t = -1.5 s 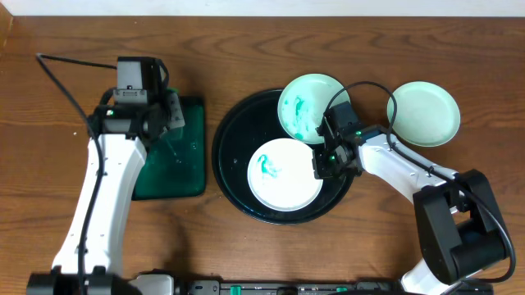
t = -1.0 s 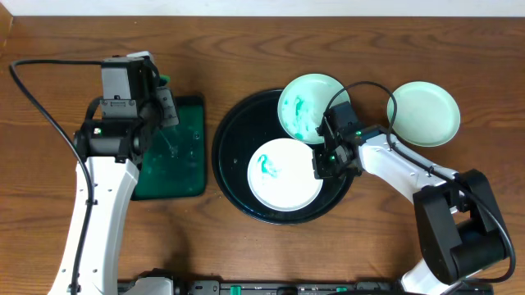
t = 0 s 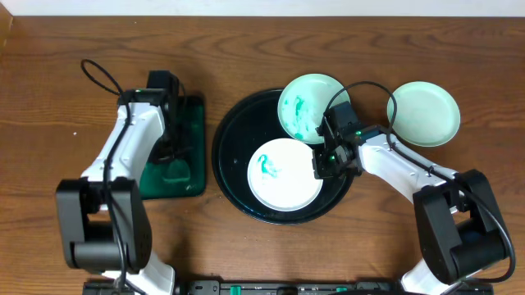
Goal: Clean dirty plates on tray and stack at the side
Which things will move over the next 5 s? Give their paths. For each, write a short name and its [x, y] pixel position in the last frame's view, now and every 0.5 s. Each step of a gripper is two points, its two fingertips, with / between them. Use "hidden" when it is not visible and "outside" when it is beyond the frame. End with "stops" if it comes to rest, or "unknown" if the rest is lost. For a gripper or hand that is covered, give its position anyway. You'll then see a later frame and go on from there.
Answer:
green sponge: [176, 170] [209, 168] [243, 166] [266, 176] [283, 181] [288, 182] [259, 172] [279, 182] [272, 180] [266, 178] [260, 176]
robot's left gripper: [175, 157]/[177, 156] [191, 157]/[193, 157] [247, 145]/[249, 145] [273, 165]/[275, 165] [302, 173]/[304, 174] [291, 168]/[293, 168] [258, 161]/[260, 161] [291, 173]/[293, 173] [286, 162]/[288, 162] [254, 161]/[256, 160] [270, 169]/[272, 169]

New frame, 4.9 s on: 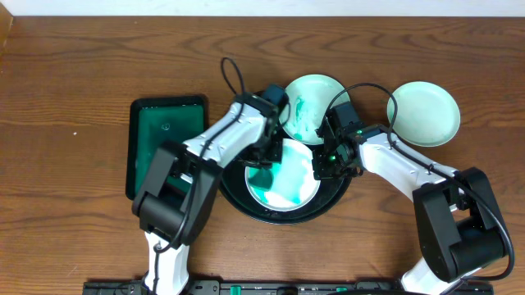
green sponge: [261, 177] [256, 171] [252, 166] [240, 154] [181, 149] [171, 158] [173, 156] stops
robot's left gripper: [266, 168]/[268, 168] [296, 169]/[298, 169] [290, 170]/[292, 170] [237, 136]/[239, 136] [164, 131]/[166, 130] [157, 148]/[179, 140] [151, 140]/[181, 129] [148, 137]/[180, 122] stops
robot's right gripper: [317, 174]/[317, 174] [317, 174]/[317, 174] [317, 174]/[317, 174] [317, 174]/[317, 174] [317, 174]/[317, 174] [317, 174]/[317, 174] [317, 174]/[317, 174] [322, 162]/[322, 162] [322, 159]/[336, 155] [318, 169]/[326, 169] [317, 169]/[317, 169]

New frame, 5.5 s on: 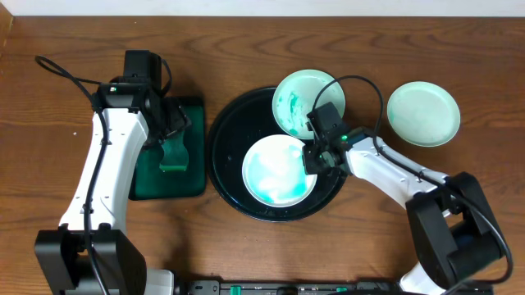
white plate: [280, 170] [283, 152] [293, 146] [303, 140] [318, 135] [327, 126] [320, 124] [318, 122] [316, 122] [320, 119] [321, 118]
robot's right gripper: [313, 162]/[313, 162] [316, 138]/[316, 138] [319, 119]/[319, 119] [321, 116]/[321, 116] [326, 112]/[326, 112] [325, 106]/[325, 106] [321, 106]/[321, 106] [319, 107]/[319, 107] [315, 112]/[315, 112] [324, 103]/[324, 103] [313, 107]/[313, 107]

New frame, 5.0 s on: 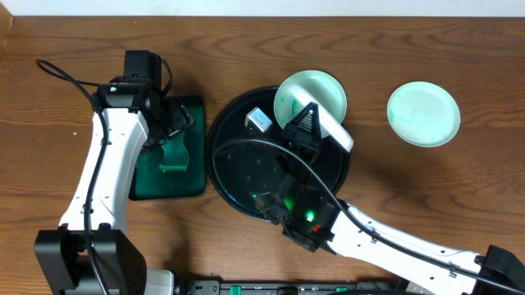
white plate: [321, 118] [317, 108] [272, 137] [311, 120] [403, 106] [433, 112] [426, 114] stops
robot's right gripper: [313, 107]/[313, 107] [322, 101]/[322, 101] [290, 128]/[290, 128] [333, 107]/[333, 107] [454, 108]/[454, 108] [476, 136]/[476, 136] [438, 124]/[458, 141] [405, 79]/[447, 90] [339, 96]/[369, 94] [329, 101]/[348, 102] [334, 99]/[334, 99]

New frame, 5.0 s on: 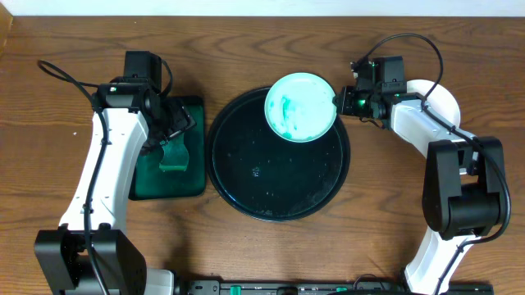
green sponge: [174, 154] [174, 154] [174, 154] [174, 154] [174, 154] [174, 154] [174, 154] [174, 154] [174, 152] [175, 147] [176, 142]
stained mint green plate: [300, 107] [300, 106] [292, 107] [286, 115] [284, 131] [282, 136] [282, 139] [284, 143] [285, 146] stops
robot's left gripper: [155, 141]/[185, 123] [155, 141]/[185, 123] [155, 141]/[185, 124] [155, 141]/[185, 124] [155, 141]/[185, 124] [155, 141]/[185, 124] [155, 141]/[185, 124] [156, 139]/[173, 131] [168, 155]/[182, 150] [172, 151]/[174, 150] [172, 140]/[174, 139]
robot's right gripper: [334, 99]/[335, 99] [330, 99]/[336, 100] [322, 101]/[322, 101] [320, 112]/[320, 112] [314, 139]/[321, 140] [312, 128]/[315, 128] [311, 127]/[311, 127] [315, 135]/[315, 135] [319, 140]/[319, 140] stops

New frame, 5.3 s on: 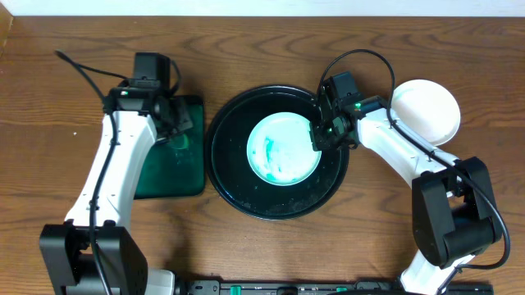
green sponge: [176, 138] [222, 147] [267, 156] [271, 156] [275, 156] [278, 157] [284, 160] [289, 166] [281, 168] [280, 165] [278, 162]
robot's left gripper: [173, 125]/[176, 124] [240, 124]/[242, 123] [271, 145]/[273, 145] [274, 149]/[291, 147] [275, 143]/[296, 142] [274, 146]/[294, 144] [283, 148]/[285, 148] [302, 160]/[305, 160] [258, 157]/[260, 157] [255, 152]/[258, 151] [279, 154]/[281, 153]
robot's right gripper: [317, 140]/[317, 140] [317, 140]/[317, 140] [317, 145]/[317, 145] [317, 146]/[317, 146] [317, 146]/[317, 146] [317, 146]/[317, 146] [318, 147]/[318, 147] [320, 149]/[320, 149] [313, 151]/[313, 151] [313, 151]/[313, 151] [318, 151]/[318, 151]

